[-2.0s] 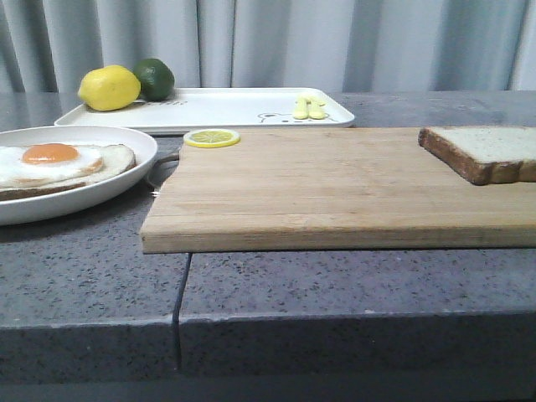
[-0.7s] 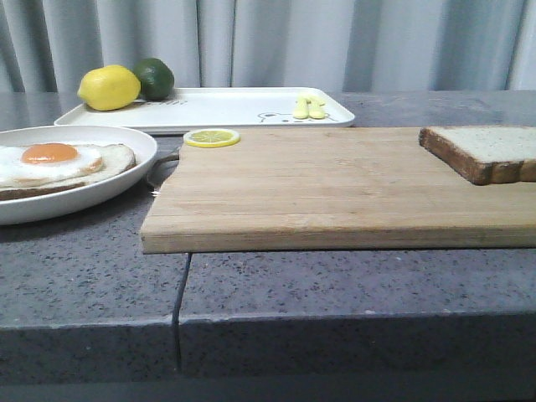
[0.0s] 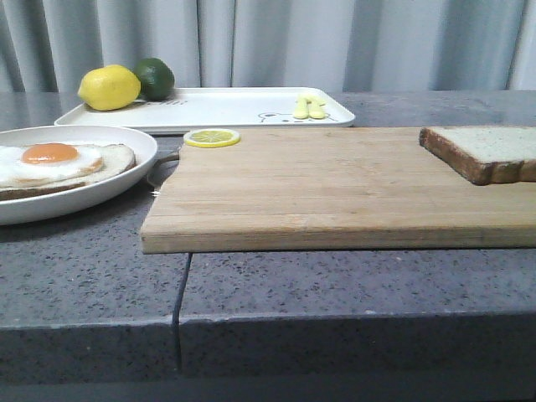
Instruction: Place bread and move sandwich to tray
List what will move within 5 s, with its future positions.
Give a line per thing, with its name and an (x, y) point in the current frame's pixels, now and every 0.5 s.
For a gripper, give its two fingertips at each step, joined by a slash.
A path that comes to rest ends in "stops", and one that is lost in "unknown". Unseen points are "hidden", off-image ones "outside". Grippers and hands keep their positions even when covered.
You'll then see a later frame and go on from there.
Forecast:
plain bread slice: (489, 153) (488, 153) (481, 152) (478, 142) (414, 95) (307, 27) (179, 18) (55, 52) (46, 106) (48, 126) (54, 130)
robot's right gripper: outside outside outside outside outside outside outside (123, 0)/(134, 14) (105, 71)/(115, 82) (103, 103)/(113, 114) (89, 87)/(125, 128)

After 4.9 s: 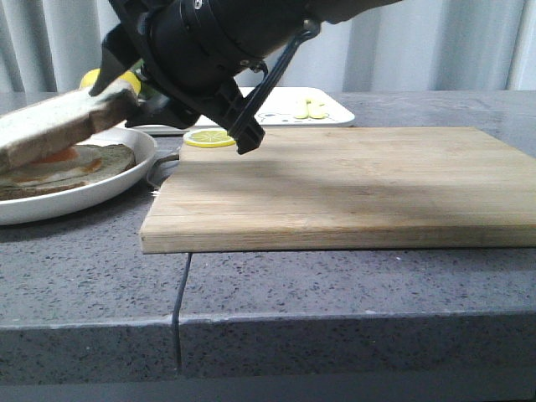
plain bread slice: (54, 126) (55, 143) (55, 149) stops
robot's right gripper: (93, 91)/(122, 123) (86, 85)/(128, 130) outside outside outside outside outside outside outside stops

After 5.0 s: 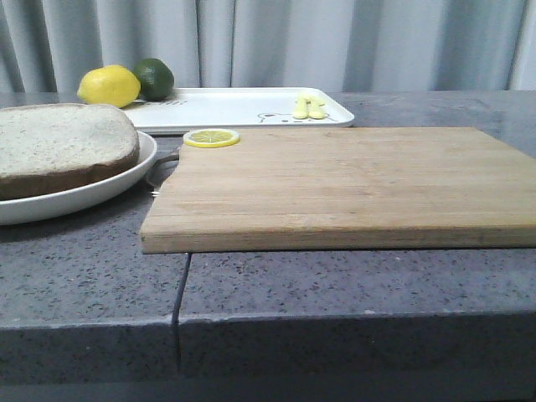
plain bread slice: (55, 149) (55, 149) (55, 149) (55, 149) (53, 148) (54, 146) (67, 122) (82, 54) (115, 15) (166, 15) (203, 37)
round white plate: (57, 175) (57, 175) (57, 175) (57, 175) (54, 174) (54, 171) (62, 150) (73, 85) (100, 46) (151, 41) (191, 60)
thin bread slice: hidden hidden hidden hidden hidden hidden hidden hidden (107, 42) (159, 37) (197, 57)
robot's left gripper: outside outside outside outside outside outside outside outside (14, 53)/(15, 52) (87, 52)/(88, 51) (140, 74)/(141, 73)

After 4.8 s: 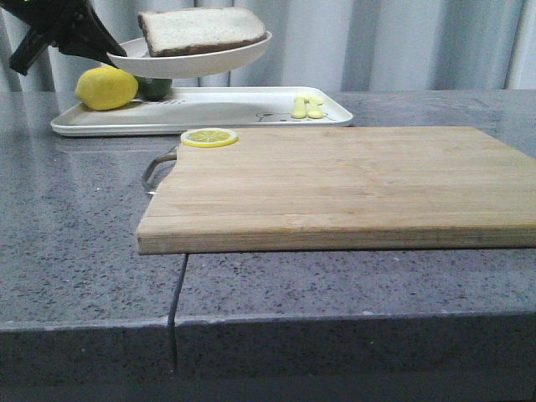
plain bread slice: (202, 32) (204, 45) (207, 58) (209, 71) (209, 75) (209, 78) (209, 82) (208, 85) stops
round white plate: (190, 55) (192, 67) (195, 79) (197, 91) (197, 94) (196, 97) (196, 99) (195, 103) stops
thin bread slice: (196, 52) (198, 64) (201, 76) (204, 89) (204, 92) (204, 95) (203, 98) (203, 101) stops
robot's left gripper: (130, 65)/(131, 64) (148, 89)/(149, 88) (145, 91)/(146, 90) (140, 98)/(141, 97) (145, 101)/(146, 100) (144, 103)/(144, 102) (139, 105)/(140, 104) (140, 112)/(141, 111) (139, 113)/(145, 108) (133, 104)/(153, 86) outside

